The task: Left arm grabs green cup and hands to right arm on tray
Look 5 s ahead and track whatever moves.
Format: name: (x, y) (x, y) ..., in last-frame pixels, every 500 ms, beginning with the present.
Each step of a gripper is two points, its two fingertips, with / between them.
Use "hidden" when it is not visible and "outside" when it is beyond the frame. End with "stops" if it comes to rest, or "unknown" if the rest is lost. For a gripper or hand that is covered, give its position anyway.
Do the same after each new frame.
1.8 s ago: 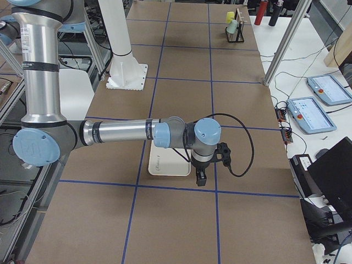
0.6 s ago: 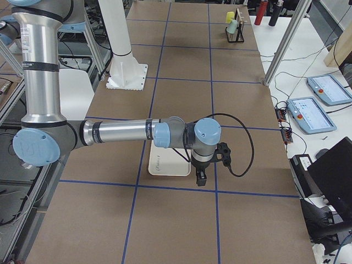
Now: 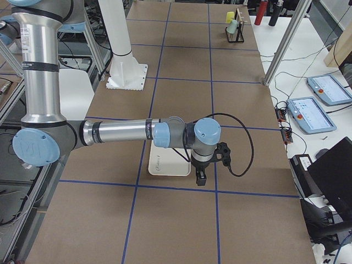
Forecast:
robot's left gripper: outside outside/(211, 5) (219, 6)/(220, 11) (223, 13)/(224, 19) (226, 20)/(228, 26) (228, 21)/(230, 27) (229, 22)/(231, 28) (230, 23)/(232, 29) stops

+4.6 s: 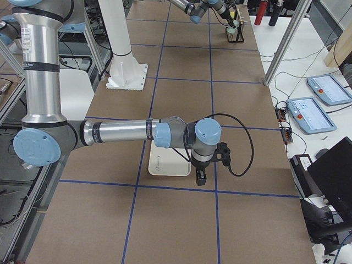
pale green cup: (233, 26) (234, 23) (236, 21) (238, 16) (241, 10) (242, 7) (240, 12) (235, 21) (227, 29) (218, 33) (211, 34)
robot's left gripper: (231, 24)/(233, 29) (232, 22)/(234, 27) (235, 17)/(236, 22) (235, 14)/(237, 18) (239, 5)/(240, 9) (241, 3)/(243, 6) (239, 8)/(243, 9) (232, 22)/(237, 20) (223, 30)/(229, 26) (215, 34)/(221, 29) (207, 37)/(214, 31)
robot's right gripper: (195, 162)/(198, 181) (195, 162)/(198, 181) (195, 162)/(198, 181) (195, 162)/(198, 182) (198, 158)/(202, 176) (209, 153)/(214, 171) (228, 141)/(231, 159) (232, 116)/(232, 134) (229, 91)/(227, 108) (217, 73)/(217, 89) (209, 57)/(211, 72)

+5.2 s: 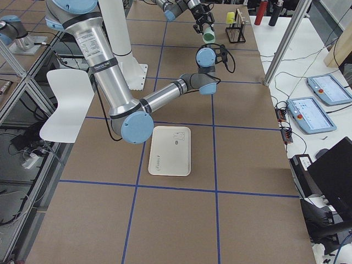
pale green cup: (208, 35) (205, 35) (201, 35) (198, 35) (196, 35) (193, 36) (192, 37) (191, 38) (190, 38) stops
robot's left gripper: (205, 37)/(212, 32) (203, 36)/(211, 30) (197, 37)/(205, 31) (194, 37)/(203, 32) (192, 38)/(201, 32) (189, 40)/(198, 35) (188, 41)/(197, 36) (187, 42)/(196, 37) stops
robot's right gripper: (205, 53)/(209, 68) (200, 47)/(205, 62) (196, 43)/(200, 57) (194, 41)/(199, 56) (194, 41)/(198, 55) (193, 41)/(198, 55) (193, 43)/(197, 53) (193, 43)/(196, 51) (194, 43)/(196, 49) (194, 45)/(195, 48) (194, 46)/(195, 47)

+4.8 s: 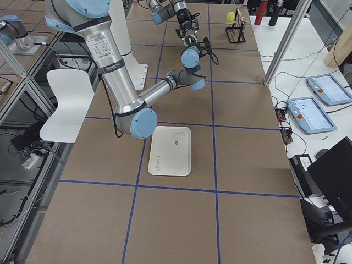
pale green cup: (190, 39) (194, 43) (197, 47) (201, 50) hidden hidden hidden hidden (204, 116) (190, 127) (178, 137)
robot's left gripper: (186, 43)/(195, 38) (185, 44)/(197, 38) (185, 45)/(197, 38) (185, 45)/(198, 38) (186, 45)/(198, 38) (187, 46)/(198, 39) (187, 47)/(198, 41) (187, 48)/(198, 42) (188, 48)/(198, 42) (188, 49)/(198, 43) (190, 49)/(198, 46)
robot's right gripper: (194, 46)/(195, 48) (194, 47)/(195, 48) (196, 49)/(196, 50) (202, 57)/(202, 57) (217, 67)/(217, 68) (223, 89)/(224, 89) (218, 106)/(218, 107) (216, 110)/(216, 111) (208, 120)/(209, 121) (189, 138)/(189, 139) (182, 140)/(182, 140)

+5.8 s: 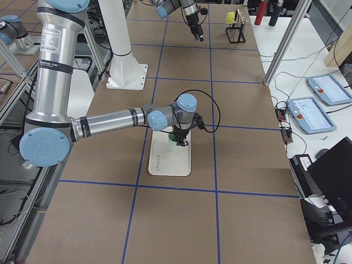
pale green cup: (174, 139) (173, 141) (171, 143) (170, 145) (170, 145) (170, 145) (170, 145) (170, 145) (170, 145) hidden hidden
robot's left gripper: (197, 40)/(201, 41) (200, 32)/(204, 35) (202, 23)/(205, 26) (205, 13)/(206, 18) (203, 4)/(203, 9) outside outside outside outside stops
robot's right gripper: (177, 144)/(178, 145) (175, 146)/(175, 147) (174, 146)/(175, 148) (175, 141)/(180, 152) (185, 138)/(190, 153) (201, 129)/(205, 145) (203, 133)/(207, 149) (198, 140)/(200, 158) (191, 148)/(193, 167) (189, 154)/(190, 173) (189, 160)/(189, 180)

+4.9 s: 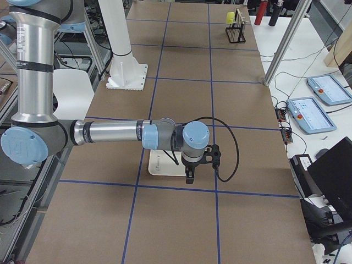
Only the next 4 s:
robot's right gripper: (189, 159)/(189, 179) (193, 162)/(194, 181) (196, 159)/(198, 178) stops

